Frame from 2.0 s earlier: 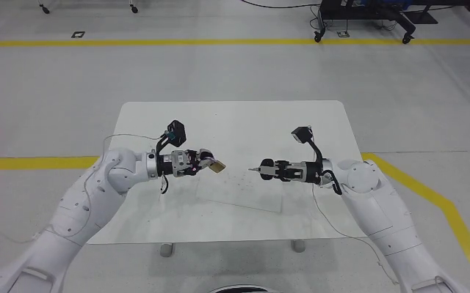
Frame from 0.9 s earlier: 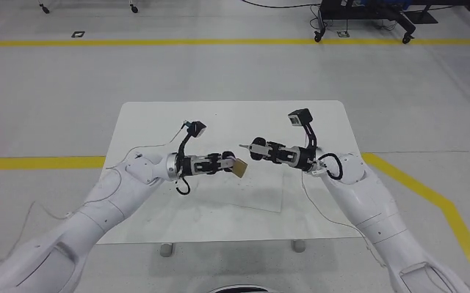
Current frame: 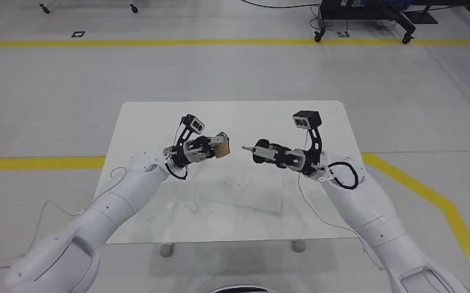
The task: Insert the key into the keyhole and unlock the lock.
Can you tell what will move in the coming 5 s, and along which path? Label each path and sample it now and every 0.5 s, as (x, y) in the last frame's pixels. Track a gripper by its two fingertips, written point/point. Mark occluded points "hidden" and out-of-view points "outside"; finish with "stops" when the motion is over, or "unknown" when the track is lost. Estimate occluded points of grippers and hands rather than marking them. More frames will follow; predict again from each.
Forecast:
brass padlock: (221, 146) (220, 144) (218, 111) (229, 119) (230, 122) stops
small metal key: (250, 149) (251, 148) (251, 127) (241, 136) (242, 133) (241, 135) (240, 136) (239, 136) (240, 133) (241, 133) (241, 140)
robot's left gripper: (228, 138)/(228, 137) (227, 135)/(227, 135) (222, 100)/(222, 100) (234, 108)/(234, 108) stops
robot's right gripper: (254, 149)/(254, 149) (255, 149)/(255, 149) (255, 129)/(255, 129) (244, 137)/(244, 137) (244, 135)/(245, 135) (243, 136)/(243, 136) (243, 136)/(243, 136) (243, 137)/(244, 137) (242, 136)/(242, 136) (244, 137)/(244, 137) (244, 144)/(244, 143)

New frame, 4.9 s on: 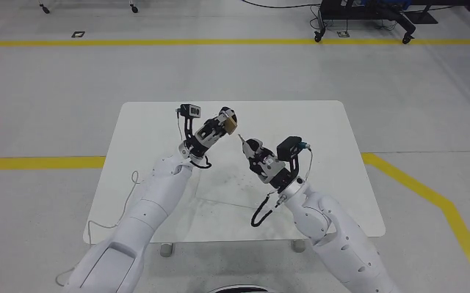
brass padlock: (228, 123) (230, 125) (230, 126) (231, 127) (234, 129) (233, 129) (230, 128) (227, 128) (228, 127) (234, 132) (236, 131)
robot's left gripper: (233, 110)/(233, 110) (235, 113)/(234, 113) (236, 115)/(236, 115) (236, 115)/(236, 115) (238, 116)/(238, 116) (241, 119)/(241, 119) (240, 119)/(240, 119) (236, 116)/(236, 116) (231, 118)/(231, 118) (236, 123)/(236, 123) (240, 123)/(240, 123)
robot's right gripper: (244, 143)/(244, 143) (243, 143)/(243, 143) (243, 142)/(243, 142) (243, 145)/(243, 144) (243, 144)/(243, 144) (243, 142)/(244, 142) (238, 145)/(247, 140) (231, 160)/(260, 140) (236, 149)/(259, 144) (236, 149)/(257, 146) (242, 140)/(247, 149)

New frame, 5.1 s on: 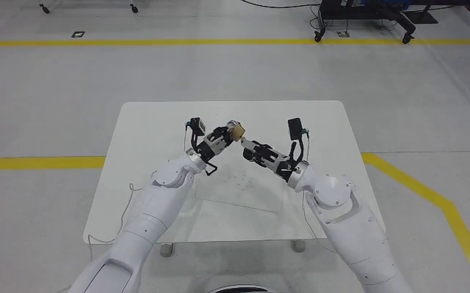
brass padlock: (236, 130) (236, 130) (237, 130) (238, 129) (239, 128) (242, 129) (242, 130) (246, 140) (243, 165) (237, 171) (234, 168)
small metal key: (242, 138) (243, 137) (244, 136) (245, 136) (247, 135) (251, 133) (252, 133) (255, 147) (245, 172) (235, 178) (231, 176)
robot's left gripper: (239, 122)/(239, 122) (239, 121)/(239, 121) (240, 121)/(240, 121) (240, 121)/(240, 121) (239, 120)/(239, 120) (237, 121)/(237, 121) (236, 121)/(236, 121) (242, 130)/(242, 130) (245, 164)/(245, 164) (228, 156)/(245, 169) (201, 136)/(225, 152)
robot's right gripper: (243, 141)/(247, 148) (245, 136)/(250, 145) (246, 132)/(248, 140) (246, 137)/(246, 137) (249, 135)/(249, 135) (254, 130)/(254, 130) (255, 131)/(255, 132) (277, 113)/(267, 149) (290, 108)/(277, 145) stops

